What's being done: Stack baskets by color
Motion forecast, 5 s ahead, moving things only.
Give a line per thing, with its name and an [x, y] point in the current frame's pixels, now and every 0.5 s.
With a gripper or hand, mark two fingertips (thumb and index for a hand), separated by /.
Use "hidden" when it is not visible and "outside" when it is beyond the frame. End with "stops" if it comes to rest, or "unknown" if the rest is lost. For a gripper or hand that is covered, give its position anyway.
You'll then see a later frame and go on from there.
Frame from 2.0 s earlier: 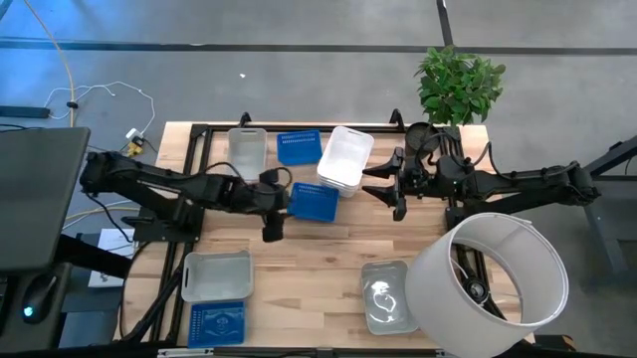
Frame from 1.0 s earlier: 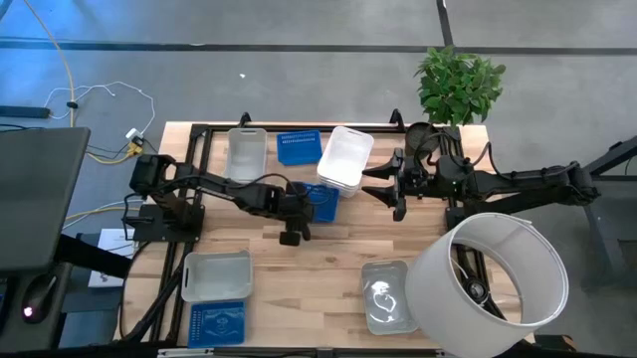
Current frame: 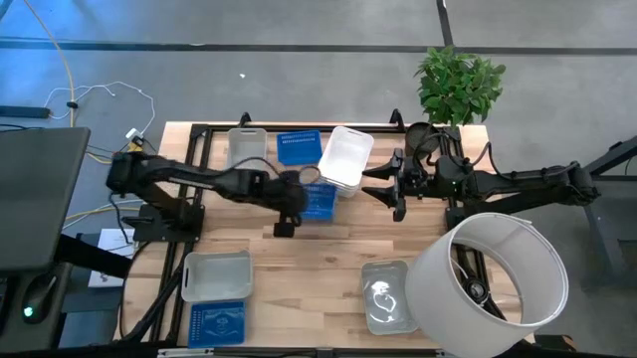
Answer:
blue perforated basket: [311, 200] [293, 144] [296, 119] [307, 134] [310, 148] [313, 155] [302, 130] [300, 126] [302, 136] [301, 141] [301, 143]
robot's left gripper: [304, 209]/[304, 209] [271, 166]/[271, 166] [285, 132]/[285, 132] [294, 172]/[294, 172] [294, 174]/[294, 174] [294, 173]/[294, 173] [293, 143]/[293, 143] [298, 138]/[298, 138] [301, 143]/[301, 143] [297, 149]/[297, 149] [300, 149]/[300, 149]
robot's right gripper: [362, 188]/[362, 174] [362, 188]/[362, 174] [370, 170]/[370, 155] [371, 168]/[372, 153] [371, 169]/[372, 154] [372, 172]/[371, 156] [370, 173]/[369, 158] [369, 175]/[368, 160] stops

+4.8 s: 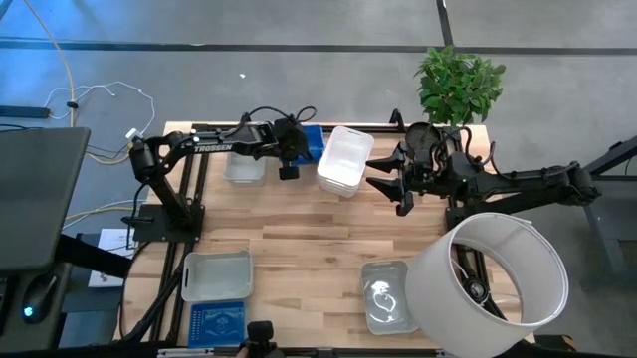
robot's left gripper: [298, 150]/[298, 150] [299, 150]/[299, 150] [299, 147]/[300, 153] [295, 133]/[298, 146] [284, 138]/[288, 150] [269, 165]/[270, 179] [269, 165]/[270, 178] [269, 165]/[270, 178] [269, 166]/[270, 178] [256, 227]/[257, 238] [236, 261]/[245, 267]

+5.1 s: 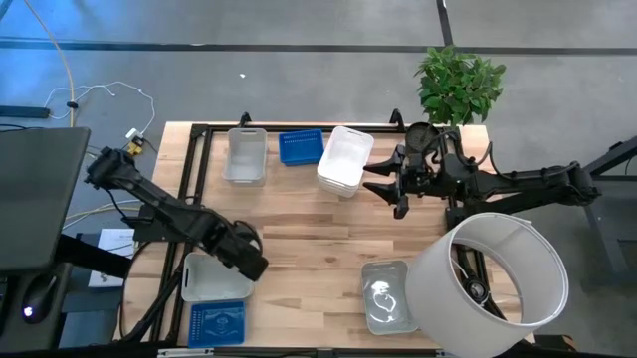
gray plastic basket: [217, 275] [217, 275] [228, 251] [225, 256] [234, 236] [246, 209] [258, 183] [248, 136] [237, 130] [242, 142] [244, 134]
robot's left gripper: [243, 264]/[252, 270] [245, 270]/[254, 275] [254, 272]/[254, 273] [254, 273]/[254, 273] [254, 274]/[254, 274] [261, 262]/[261, 262] [260, 209]/[260, 209] [251, 168]/[251, 168] [245, 163]/[245, 163] [242, 174]/[242, 174] [243, 160]/[243, 160]

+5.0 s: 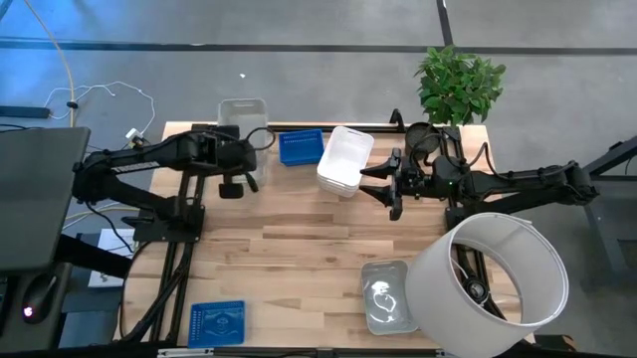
gray plastic basket: [244, 134] [237, 139] [243, 150] [245, 153] [246, 157] stops
robot's left gripper: [243, 160]/[243, 160] [239, 166]/[239, 166] [242, 174]/[242, 174] [244, 178]/[244, 178] [245, 176]/[245, 179] [243, 169]/[244, 183] [257, 155]/[260, 172] [269, 146]/[274, 162] [282, 179]/[285, 196] stops

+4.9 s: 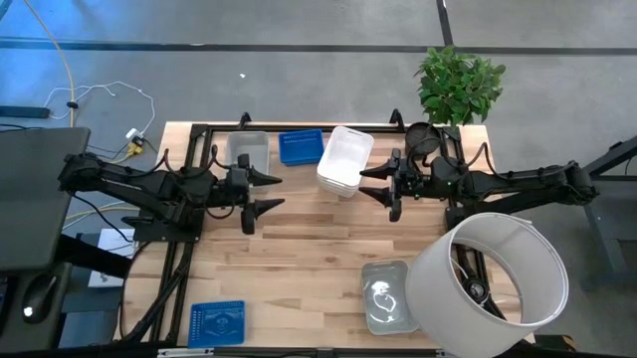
blue perforated basket: [217, 324] [217, 324] [217, 324] [217, 324] [217, 324] [217, 324] [217, 324] [217, 324] [217, 324] [244, 291] [267, 244]
robot's left gripper: [282, 181]/[284, 200] [282, 181]/[284, 199] [282, 181]/[284, 199] [282, 181]/[284, 199] [282, 191]/[282, 210] [252, 253]/[247, 272] [224, 286]/[218, 304] [222, 298]/[219, 314] [221, 302]/[220, 305] [229, 299]/[229, 299] [267, 215]/[267, 215]

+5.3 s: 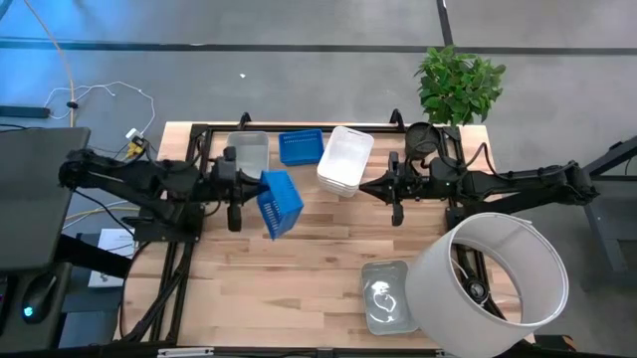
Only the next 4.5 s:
blue perforated basket: [301, 146] [301, 146] [301, 146] [301, 146] [301, 146] [301, 146] [301, 146] [300, 148] [295, 155] [292, 157]
blue perforated basket: [279, 204] [289, 212] [289, 208] [295, 193] [304, 162] [305, 133] [299, 135] [298, 143] [294, 152] [291, 154]
blue perforated basket: [300, 147] [300, 147] [300, 147] [300, 147] [300, 147] [300, 147] [300, 147] [299, 149] [295, 156] [292, 158]
human hand: outside outside outside outside outside outside [234, 341]/[233, 322] [228, 344]/[229, 325] [225, 346]/[225, 330] [223, 347]/[223, 331]
robot's left gripper: [272, 186]/[272, 186] [286, 195]/[286, 195] [286, 192]/[286, 192] [286, 190]/[286, 190] [297, 145]/[297, 145] [298, 114]/[298, 114] [296, 119]/[296, 119] [298, 128]/[298, 128] [294, 138]/[294, 138] [292, 140]/[292, 140]

